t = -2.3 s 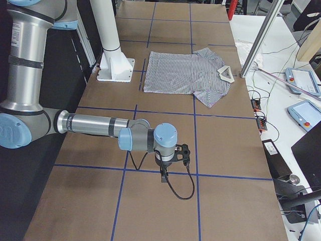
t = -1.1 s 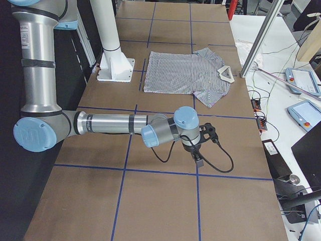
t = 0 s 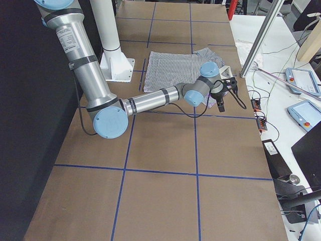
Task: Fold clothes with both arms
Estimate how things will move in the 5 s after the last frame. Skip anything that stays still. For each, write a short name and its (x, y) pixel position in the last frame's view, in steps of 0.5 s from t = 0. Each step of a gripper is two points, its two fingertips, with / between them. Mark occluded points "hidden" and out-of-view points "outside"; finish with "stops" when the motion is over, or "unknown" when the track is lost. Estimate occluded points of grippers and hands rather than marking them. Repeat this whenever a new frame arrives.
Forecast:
robot's right gripper: (220, 98)/(223, 111) (212, 92)/(213, 101) (212, 100)/(213, 108) (212, 102)/(212, 110) (211, 102)/(211, 109) (210, 101)/(210, 108) (211, 101)/(211, 104) (211, 99)/(211, 99) (213, 99)/(213, 102) (211, 103)/(211, 108) (210, 104)/(210, 108)

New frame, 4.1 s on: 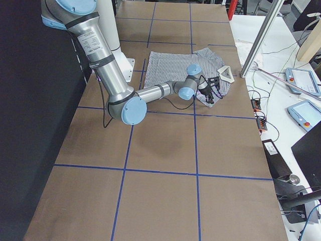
robot's right gripper: (212, 100)/(213, 104) (211, 104)/(211, 108) (209, 104)/(210, 108) (208, 104)/(209, 108) (208, 105)/(209, 108) (210, 106)/(210, 106) (213, 99)/(213, 99) (210, 82)/(210, 82) (210, 76)/(210, 76) (212, 71)/(211, 73) (217, 65)/(216, 73)

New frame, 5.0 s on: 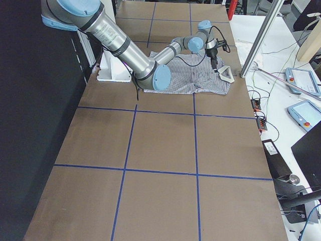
robot's left gripper: outside (201, 5)/(197, 8) (205, 29)/(205, 31) (210, 41)/(211, 43) (212, 43)/(212, 46) (211, 46)/(211, 49) (210, 47)/(209, 50) (209, 48)/(209, 51) (208, 48)/(208, 51) stops
robot's right gripper: (216, 65)/(216, 72) (218, 78)/(222, 88) (211, 87)/(215, 98) (210, 88)/(213, 99) (210, 88)/(213, 100) (210, 89)/(213, 100) stops

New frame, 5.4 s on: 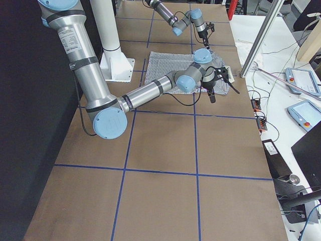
robot's left gripper: (209, 50)/(209, 51) (206, 59)/(206, 59) (206, 60)/(207, 63) (200, 52)/(199, 57) (183, 43)/(181, 48) (166, 46)/(165, 51) (157, 51)/(156, 54) (152, 53)/(152, 56) stops
robot's right gripper: (210, 91)/(213, 102) (210, 90)/(213, 102) (209, 90)/(212, 101) (202, 82)/(202, 94) (175, 79)/(172, 90) (157, 80)/(154, 90) stops

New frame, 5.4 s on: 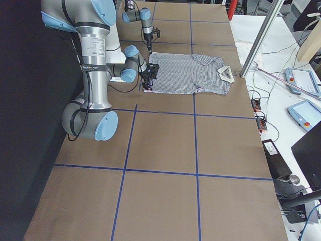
robot's right gripper: (156, 80)/(152, 90) (155, 80)/(152, 90) (154, 78)/(150, 88) (152, 79)/(148, 86) (150, 80)/(146, 87) (148, 85)/(145, 91) (147, 87)/(144, 92) (146, 87)/(143, 92) (146, 87)/(143, 92) (147, 89)/(147, 90) (149, 85)/(149, 85)

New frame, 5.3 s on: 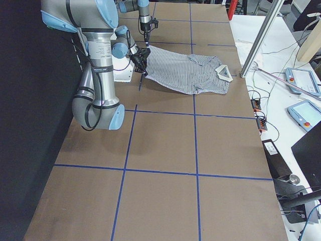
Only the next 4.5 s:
striped polo shirt: (186, 71) (176, 67) (181, 68) (188, 70) (190, 71) (192, 73) stops
robot's left gripper: (148, 48)/(148, 48) (145, 30)/(145, 30) (161, 29)/(161, 29) (183, 30)/(183, 30) (199, 41)/(199, 41) (204, 49)/(204, 49) (204, 52)/(204, 52) (198, 46)/(197, 50) (182, 49)/(181, 53) (177, 53)/(177, 56)
robot's right gripper: (147, 76)/(147, 76) (143, 61)/(143, 61) (153, 59)/(153, 59) (175, 65)/(175, 65) (195, 76)/(195, 76) (207, 88)/(207, 88) (207, 91)/(207, 91) (209, 85)/(208, 90) (209, 81)/(208, 90) (209, 81)/(208, 90)

